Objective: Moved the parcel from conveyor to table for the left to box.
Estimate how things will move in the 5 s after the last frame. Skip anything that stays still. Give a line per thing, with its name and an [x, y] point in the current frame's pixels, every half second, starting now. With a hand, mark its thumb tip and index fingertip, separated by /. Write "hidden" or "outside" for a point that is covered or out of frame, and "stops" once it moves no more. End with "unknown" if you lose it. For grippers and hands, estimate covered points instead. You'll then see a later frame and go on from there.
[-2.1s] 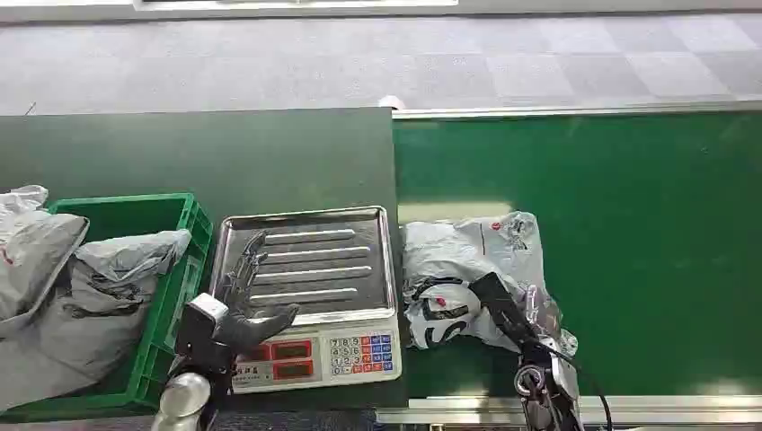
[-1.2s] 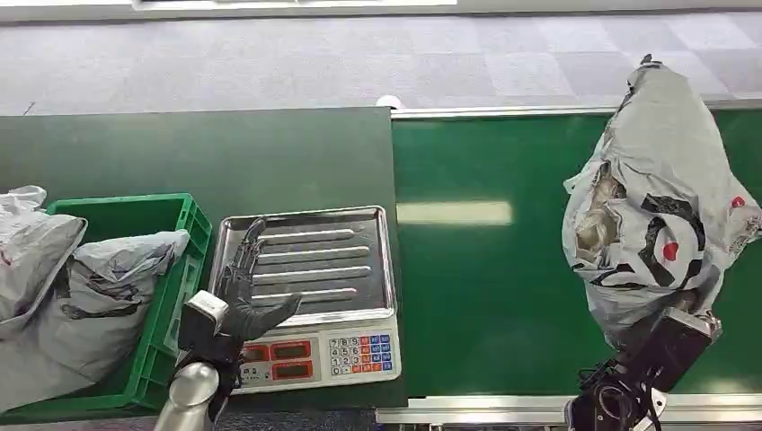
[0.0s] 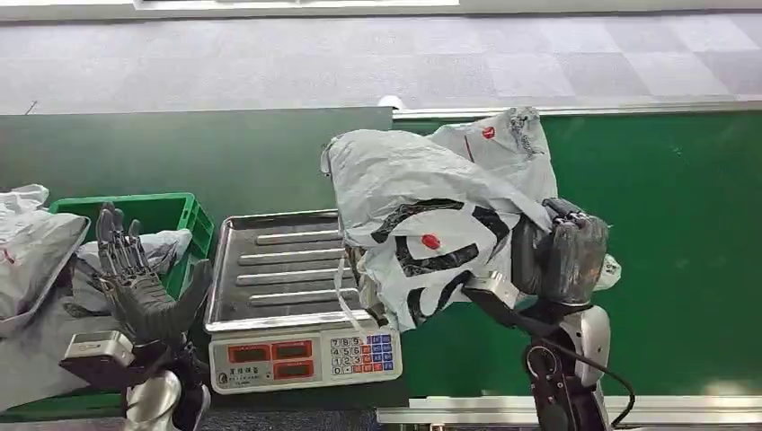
grey plastic parcel with red and black print: [452, 214] [387, 229] [354, 257] [341, 262] [327, 267] [314, 271] stops
left robot hand: [206, 262]/[116, 208] [207, 260]/[118, 205] [207, 257]/[118, 202] [210, 257]/[123, 201] [217, 255]/[132, 199] [224, 253]/[142, 195] [227, 258]/[148, 200] [227, 264]/[149, 206] [228, 265]/[150, 206] [231, 265]/[154, 205] [260, 285]/[202, 217]
right robot hand: [525, 220]/[548, 202] [420, 221]/[438, 192] [381, 247]/[395, 224] [369, 252]/[382, 230] [351, 260]/[364, 237] [332, 270]/[345, 244] [325, 291]/[324, 243] [331, 301]/[319, 230] [352, 291]/[346, 210] [385, 292]/[385, 200] [396, 289]/[407, 199]

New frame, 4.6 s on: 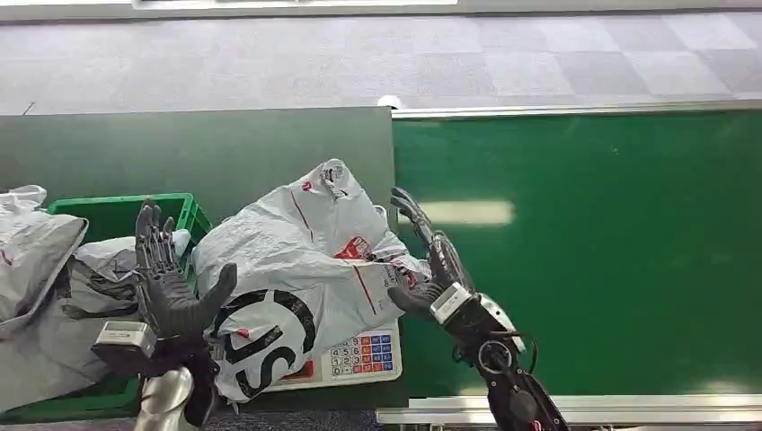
grey plastic parcel with red and black print: [305, 273] [309, 272] [313, 272] [317, 271] [317, 271] [317, 270] [292, 256] [268, 241] [244, 226] [178, 240] [112, 254]
left robot hand: [231, 265]/[155, 205] [267, 290]/[214, 220] [304, 314]/[272, 235] [341, 338]/[331, 250] [339, 336]/[339, 255] [338, 335]/[346, 261] [303, 311]/[302, 257] [268, 288]/[258, 254] [233, 264]/[214, 250] [171, 284]/[147, 271] [108, 304]/[79, 291]
right robot hand: [392, 292]/[393, 198] [397, 289]/[411, 200] [402, 285]/[429, 202] [407, 282]/[446, 204] [406, 286]/[444, 207] [405, 290]/[442, 211] [407, 286]/[445, 208] [409, 282]/[448, 206] [411, 277]/[451, 204] [411, 283]/[451, 209] [411, 288]/[451, 215]

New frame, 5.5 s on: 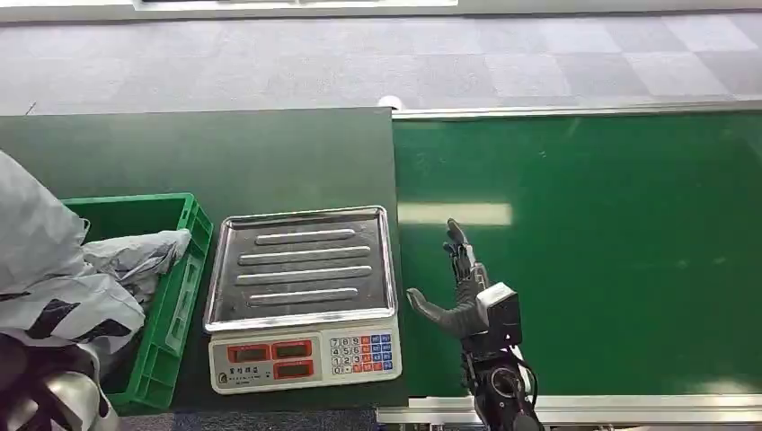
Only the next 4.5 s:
grey plastic parcel with red and black print: [45, 268] [45, 206] [58, 168] [77, 211] [69, 239] [77, 241] [85, 242] [92, 243] [96, 236] [98, 232]
left robot hand: [45, 324]/[12, 312] [52, 288]/[18, 272] [75, 242]/[39, 225] [98, 220]/[62, 211] [85, 236]/[55, 233] [101, 244]/[75, 236] [116, 252]/[94, 240] [131, 258]/[112, 241] [144, 256]/[127, 229] [151, 255]/[136, 223]

